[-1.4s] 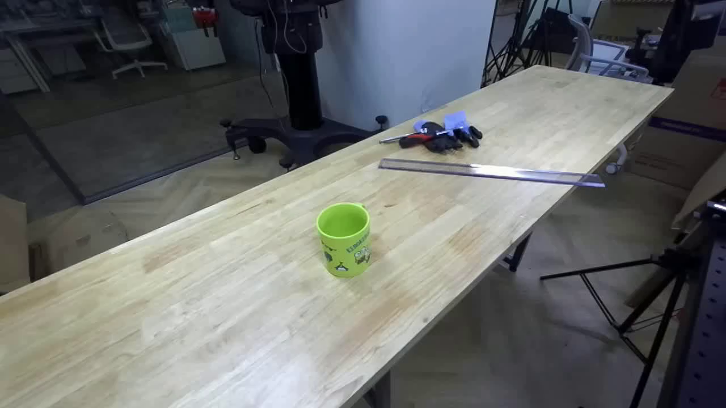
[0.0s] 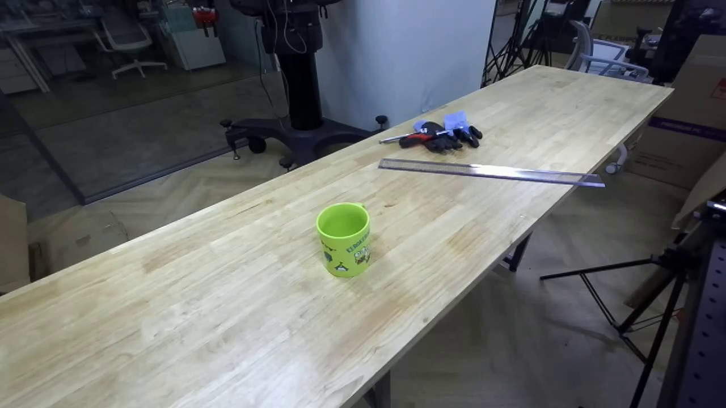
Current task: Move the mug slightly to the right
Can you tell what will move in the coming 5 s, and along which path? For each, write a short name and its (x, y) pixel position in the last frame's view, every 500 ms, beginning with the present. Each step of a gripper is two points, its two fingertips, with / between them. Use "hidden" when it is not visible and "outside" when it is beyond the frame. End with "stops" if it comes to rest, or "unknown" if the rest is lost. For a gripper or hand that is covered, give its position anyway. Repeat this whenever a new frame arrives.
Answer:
black robot gripper: outside outside (417, 118)/(448, 95) (403, 147)/(423, 110) (348, 178)/(360, 143) (346, 192)/(355, 155) (344, 205)/(350, 168) (342, 215)/(345, 182) (342, 217)/(344, 195) (341, 220)/(342, 208) (341, 221)/(341, 215)

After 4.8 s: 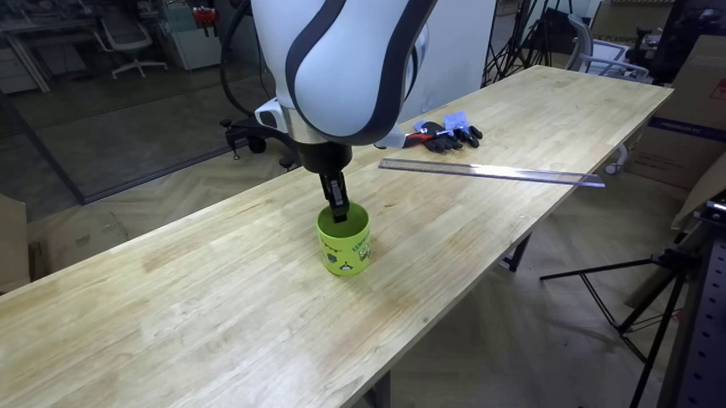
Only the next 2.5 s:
green cartoon mug: (344, 238) (345, 238) (358, 231) (375, 222) (391, 213) (402, 206)
black robot gripper: (340, 221)/(341, 215) (343, 221)/(343, 215) (361, 214)/(361, 210) (379, 206)/(381, 202) (397, 198)/(401, 195) (410, 193)/(414, 190)

